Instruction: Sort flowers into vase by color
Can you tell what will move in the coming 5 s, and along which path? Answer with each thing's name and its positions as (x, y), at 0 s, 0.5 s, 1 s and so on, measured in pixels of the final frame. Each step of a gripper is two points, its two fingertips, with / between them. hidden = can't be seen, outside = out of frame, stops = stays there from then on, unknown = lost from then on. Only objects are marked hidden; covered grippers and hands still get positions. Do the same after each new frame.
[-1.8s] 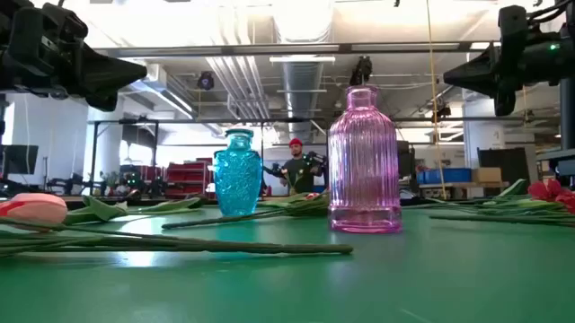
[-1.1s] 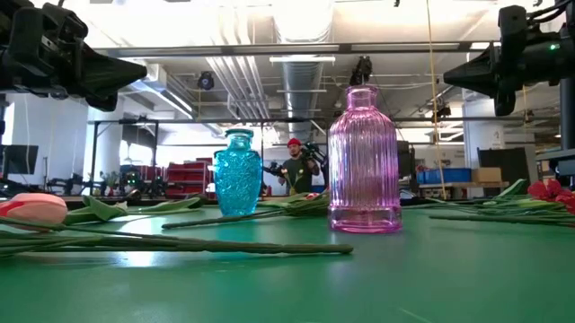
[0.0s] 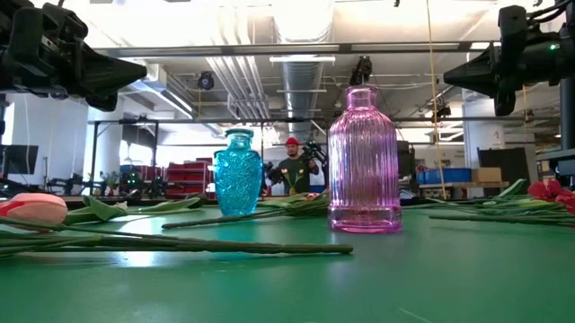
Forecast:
robot's left gripper: (144, 72)/(144, 72) (143, 46)/(143, 46) (140, 30)/(140, 30) (146, 43)/(146, 43) (148, 46)/(148, 46) (130, 64)/(130, 64) (136, 70)/(136, 70) (148, 61)/(148, 61) (153, 65)/(153, 65) (159, 65)/(159, 65) (163, 65)/(163, 65)
robot's right gripper: (439, 91)/(440, 93) (439, 91)/(440, 92) (439, 91)/(440, 92) (430, 69)/(430, 71) (409, 70)/(409, 72) (428, 103)/(429, 105) (448, 135)/(458, 139) (429, 162)/(445, 159) (453, 202)/(469, 196) (453, 208)/(460, 206) (454, 199)/(454, 199)

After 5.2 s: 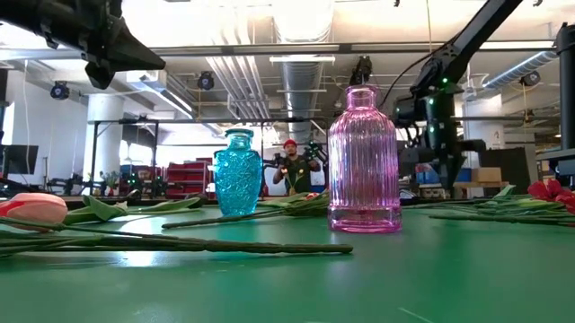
blue tulip with green stem: (494, 199) (494, 199) (494, 199) (489, 183) (484, 166) (458, 143) (383, 84) (320, 35) hidden hidden (230, 4)
robot's left gripper: (164, 66)/(164, 66) (165, 66)/(165, 66) (166, 65)/(166, 65) (166, 65)/(166, 65) (169, 70)/(169, 70) (171, 57)/(171, 57) (172, 40)/(172, 40) (159, 14)/(159, 14) (156, 6)/(156, 6) (157, 13)/(157, 13) (159, 16)/(159, 16)
robot's right gripper: (450, 188)/(451, 188) (448, 206)/(458, 203) (445, 208)/(448, 208) (440, 190)/(440, 190) (419, 133)/(419, 133) (399, 93)/(399, 93) (350, 74)/(350, 74) (295, 47)/(295, 47) outside outside outside

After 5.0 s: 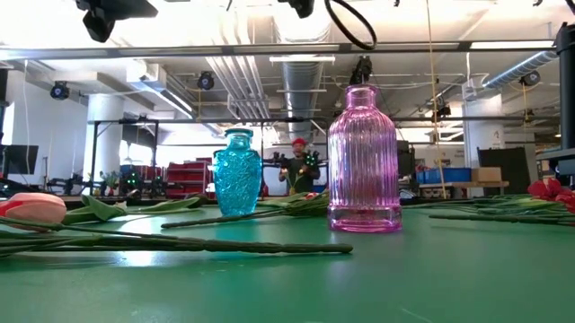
blue tulip with green stem: (230, 4) (240, 9) (246, 12) (244, 13) (241, 15) (244, 19) (250, 30) (253, 34) (256, 42) (256, 50) (251, 51)
robot's left gripper: (159, 16)/(159, 16) (167, 25)/(167, 25) (167, 24)/(167, 24) (168, 25)/(168, 25) (170, 28)/(170, 28) stops
robot's right gripper: outside outside (248, 8)/(248, 8) (250, 4)/(250, 4) (244, 13)/(244, 13) (247, 30)/(247, 29) (247, 47)/(247, 47) (250, 52)/(250, 52) (252, 68)/(252, 68) (256, 84)/(256, 84) (249, 76)/(249, 76)

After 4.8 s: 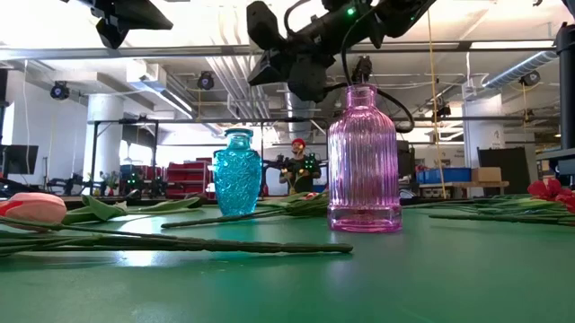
blue tulip with green stem: (252, 52) (250, 48) (247, 39) (246, 45) (247, 52) (247, 54) (246, 55) (245, 62) (254, 179) (254, 192) (253, 202)
robot's left gripper: (172, 27)/(172, 27) (173, 27)/(173, 27) (176, 22)/(176, 22) (179, 26)/(179, 26) (178, 28)/(178, 28) (177, 29)/(177, 29) (177, 29)/(177, 29) (177, 29)/(177, 29) (178, 29)/(178, 29) (178, 30)/(178, 30) (198, 19)/(198, 19)
robot's right gripper: (251, 83)/(251, 83) (250, 75)/(249, 75) (246, 67)/(246, 67) (242, 61)/(242, 61) (239, 82)/(239, 82) (233, 67)/(233, 67) (243, 81)/(243, 81) (243, 83)/(243, 83) (244, 87)/(239, 84) (249, 47)/(247, 43) outside

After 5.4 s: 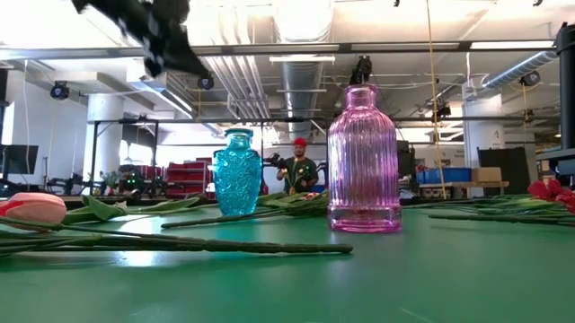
blue glass vase: (238, 174) (238, 174) (238, 174) (238, 174) (238, 174) (238, 174) (238, 174) (232, 175) (232, 177) (220, 190) (220, 191)
robot's left gripper: (207, 79)/(207, 79) (221, 130)/(221, 130) (223, 145)/(223, 145) (226, 171)/(229, 168) (231, 185)/(236, 182) (227, 188)/(232, 187) (229, 201)/(233, 200) (226, 204)/(229, 204) (229, 195)/(232, 194) (230, 163)/(233, 161) (211, 87)/(212, 83)
robot's right gripper: outside (326, 0)/(328, 2) (336, 21)/(337, 22) (338, 23)/(339, 25) (340, 26)/(342, 27) (342, 27)/(344, 28) (342, 27)/(344, 28) (342, 27)/(344, 28) (342, 27)/(344, 28) (336, 26)/(338, 28) (281, 62)/(284, 66)

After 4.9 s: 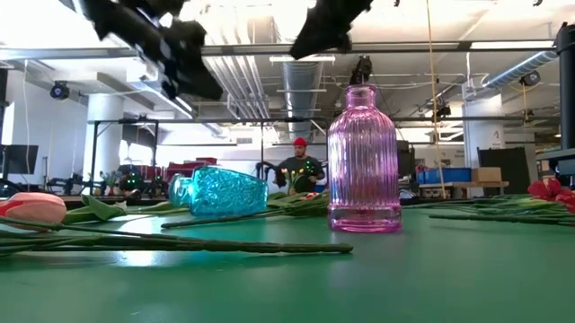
blue glass vase: (220, 191) (220, 191) (220, 191) (220, 191) (220, 191) (216, 189) (212, 167) (239, 84) (249, 48) stops
robot's left gripper: (218, 96)/(219, 92) (198, 68)/(199, 62) (198, 66)/(199, 60) (198, 67)/(199, 61) (198, 68)/(198, 62) (198, 68)/(198, 62) (201, 45)/(200, 39) outside (224, 0)/outside (250, 27)/(239, 5) (254, 26)/(249, 12)
robot's right gripper: (291, 57)/(293, 59) (259, 82)/(267, 90) (227, 116)/(242, 127) (220, 157)/(235, 160) (224, 188)/(238, 187) (223, 189)/(233, 192) (220, 159)/(229, 164) (239, 75)/(247, 88) (251, 46)/(257, 60) stops

